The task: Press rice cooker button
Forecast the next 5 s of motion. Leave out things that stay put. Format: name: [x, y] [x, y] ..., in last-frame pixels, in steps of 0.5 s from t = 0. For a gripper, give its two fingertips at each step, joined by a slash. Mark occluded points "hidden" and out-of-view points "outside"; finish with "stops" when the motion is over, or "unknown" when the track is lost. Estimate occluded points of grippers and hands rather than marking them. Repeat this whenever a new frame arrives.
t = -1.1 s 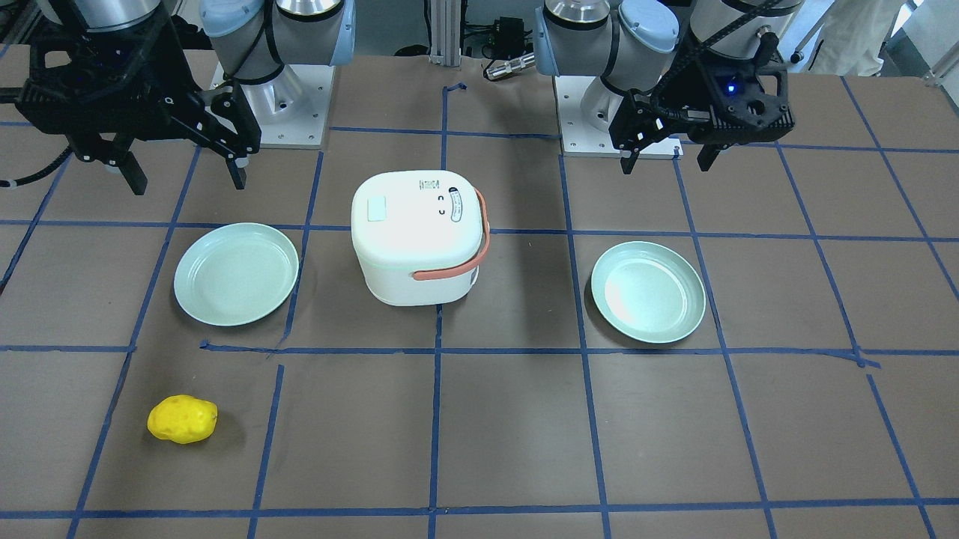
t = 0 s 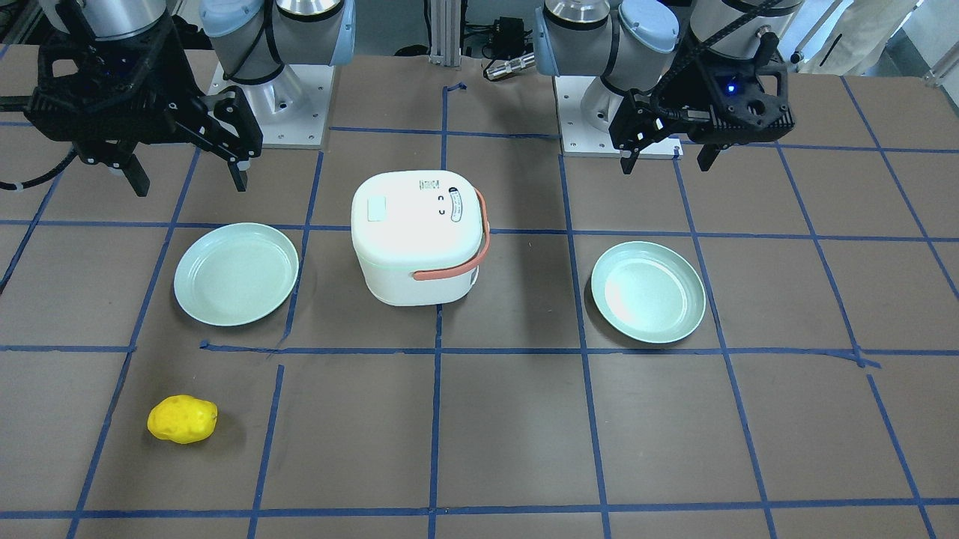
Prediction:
robot's right gripper: [239, 188]/[149, 190] [242, 187]/[152, 190] [246, 186]/[158, 186] [258, 180]/[178, 178] [327, 172]/[290, 172] [358, 175]/[357, 175] [378, 198]/[378, 199] [381, 200]/[380, 201] [382, 200]/[379, 200] [381, 201]/[380, 201] [371, 204]/[371, 204]

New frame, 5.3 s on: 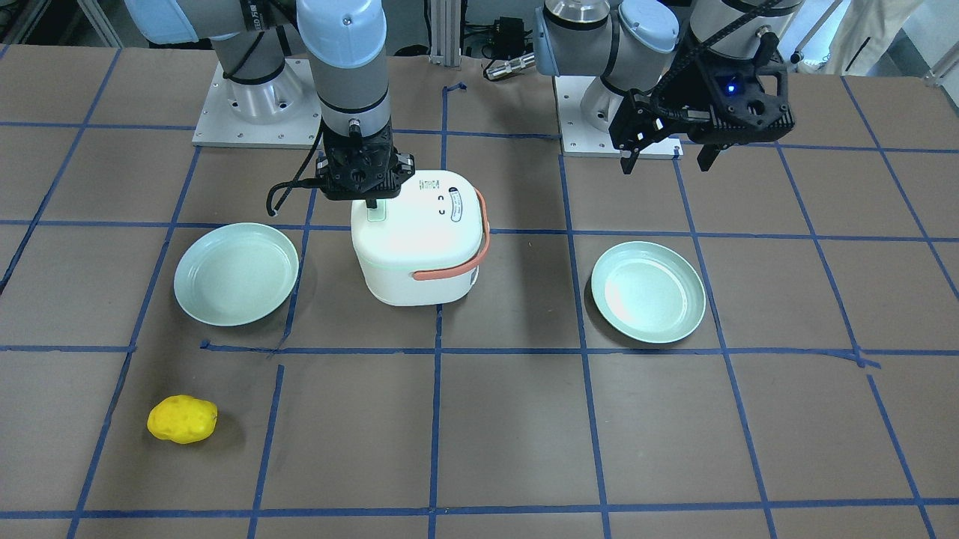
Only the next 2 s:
robot's right gripper: [370, 205]/[369, 205] [371, 205]/[371, 205] [369, 204]/[368, 204] [368, 203]/[367, 203] [368, 202]/[346, 202]

